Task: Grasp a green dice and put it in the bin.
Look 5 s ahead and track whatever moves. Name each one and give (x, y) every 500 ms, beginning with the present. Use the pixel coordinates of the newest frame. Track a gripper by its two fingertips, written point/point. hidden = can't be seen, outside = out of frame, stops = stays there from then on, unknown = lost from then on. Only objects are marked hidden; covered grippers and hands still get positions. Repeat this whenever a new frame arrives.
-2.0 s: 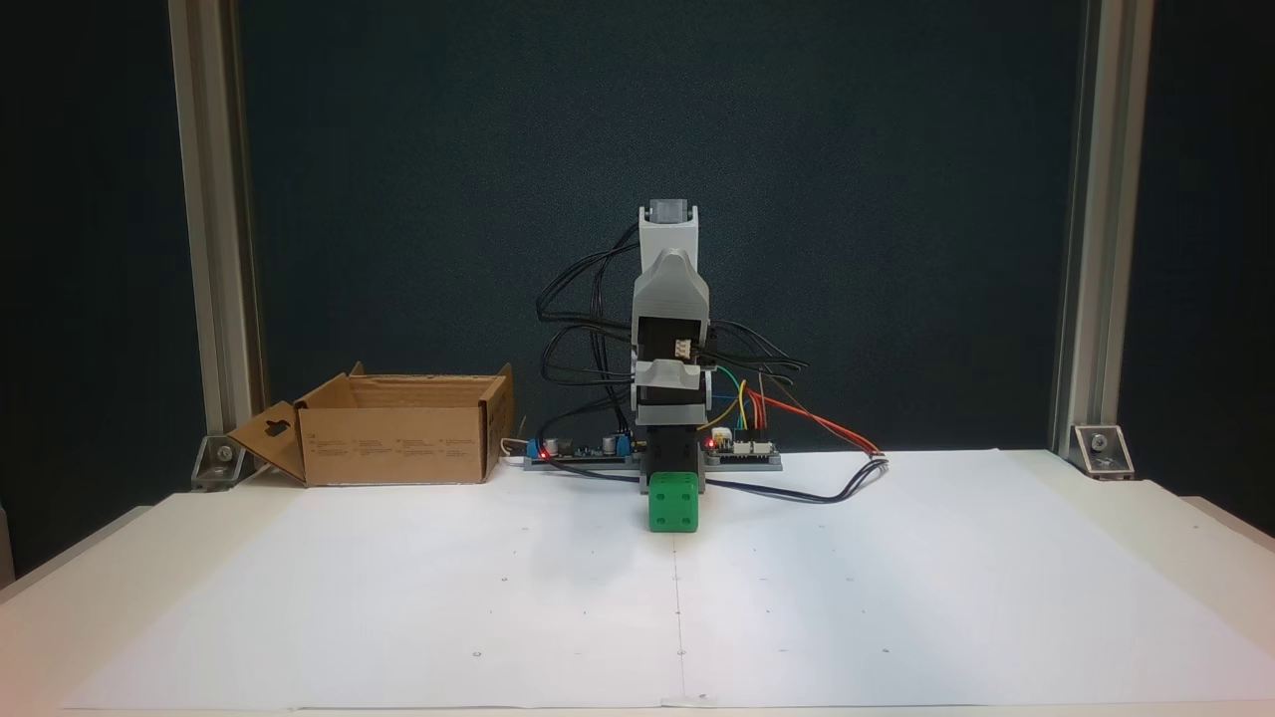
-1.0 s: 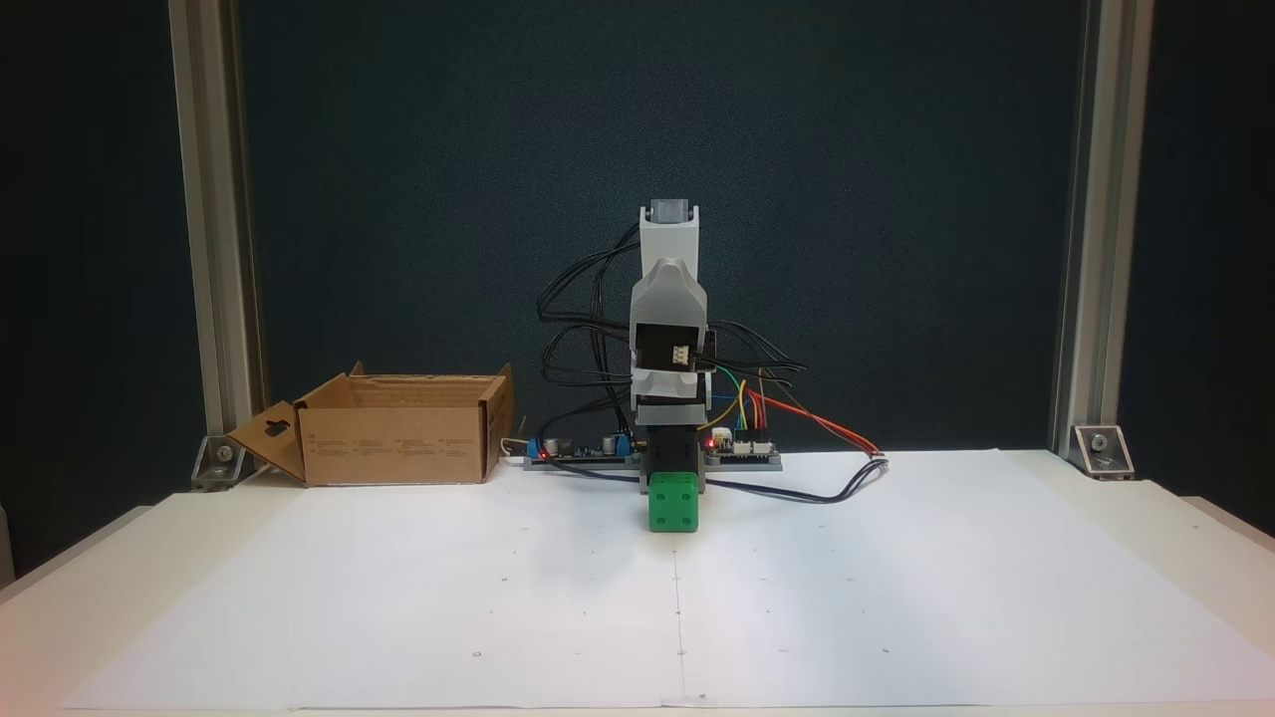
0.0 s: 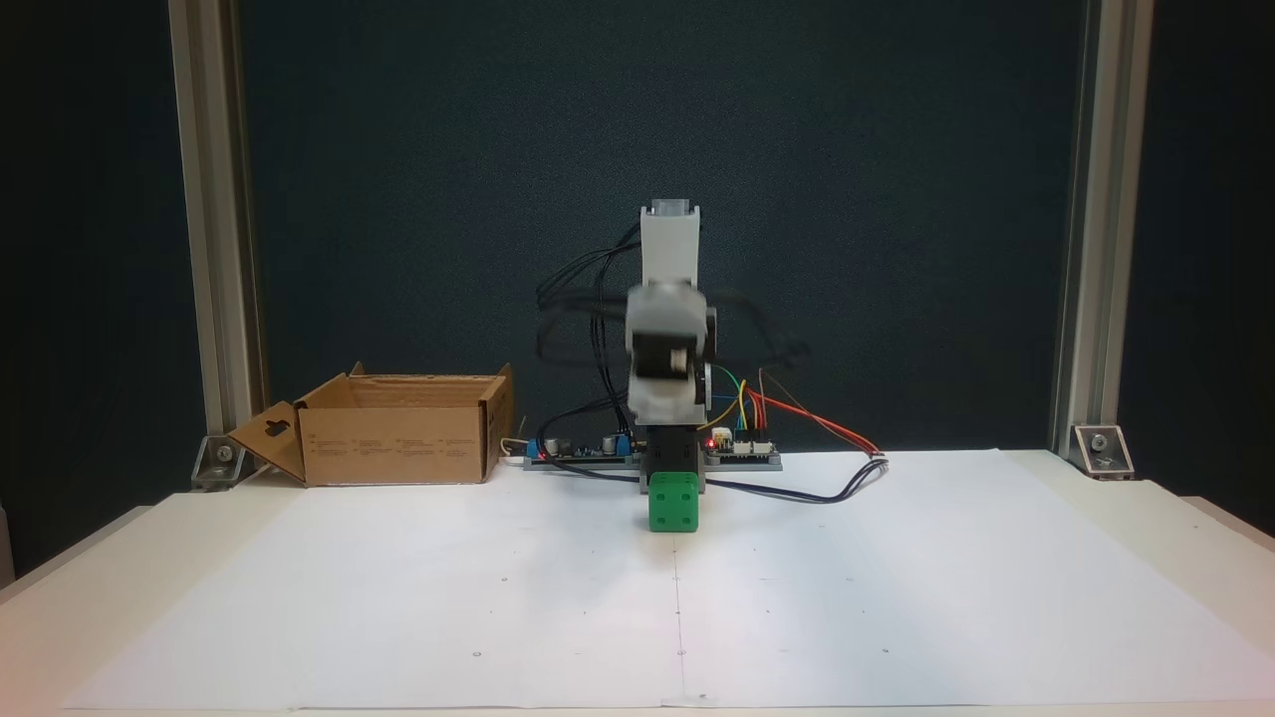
grey robot gripper: (665, 287)/(665, 315) (653, 333)/(653, 428) (666, 381)/(666, 403) (670, 416)/(670, 408) (669, 443)/(669, 433) (667, 470)/(667, 458) (667, 486)/(667, 473) (667, 512)/(667, 497) (665, 534)/(667, 514) stops

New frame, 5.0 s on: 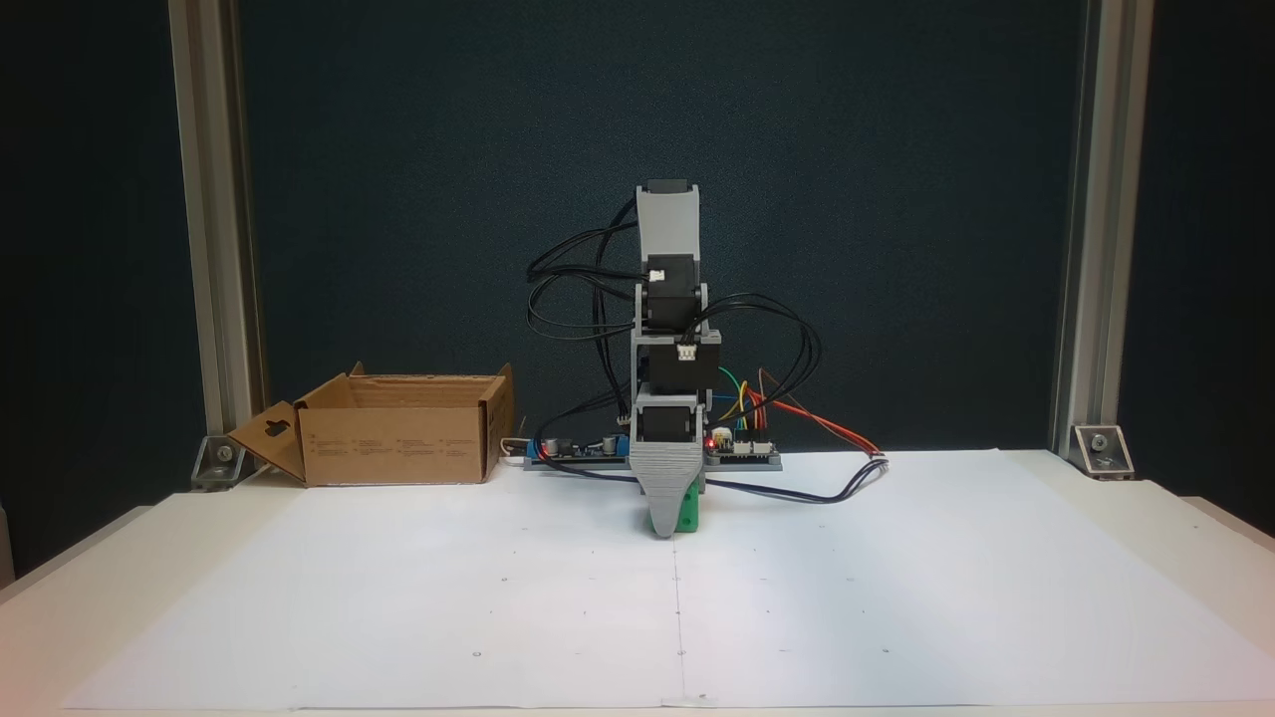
green dice: (673, 502) (674, 409) (660, 337) (581, 351) (502, 365) (438, 376) hidden hidden hidden hidden hidden
grey robot gripper: (665, 538)/(667, 516) (663, 439)/(666, 426) (644, 362)/(652, 357) (559, 370)/(584, 370) (474, 378)/(516, 382) (405, 370)/(461, 385) (395, 297)/(455, 348) (386, 224)/(449, 311) (496, 212)/(536, 324) (685, 241)/(685, 370) (666, 258)/(666, 332)

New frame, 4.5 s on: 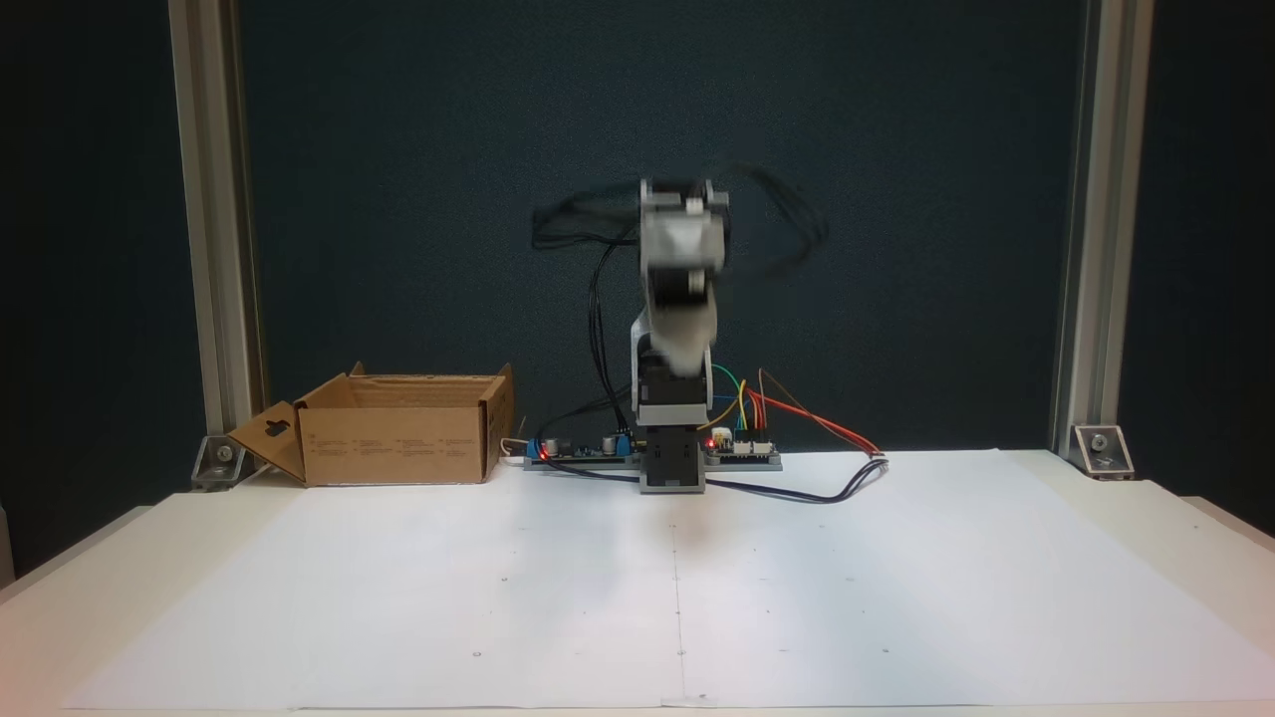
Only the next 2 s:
grey robot gripper: (685, 241)/(685, 370) (666, 258)/(666, 332) (647, 275)/(647, 293) (651, 272)/(651, 287) (653, 269)/(653, 283)

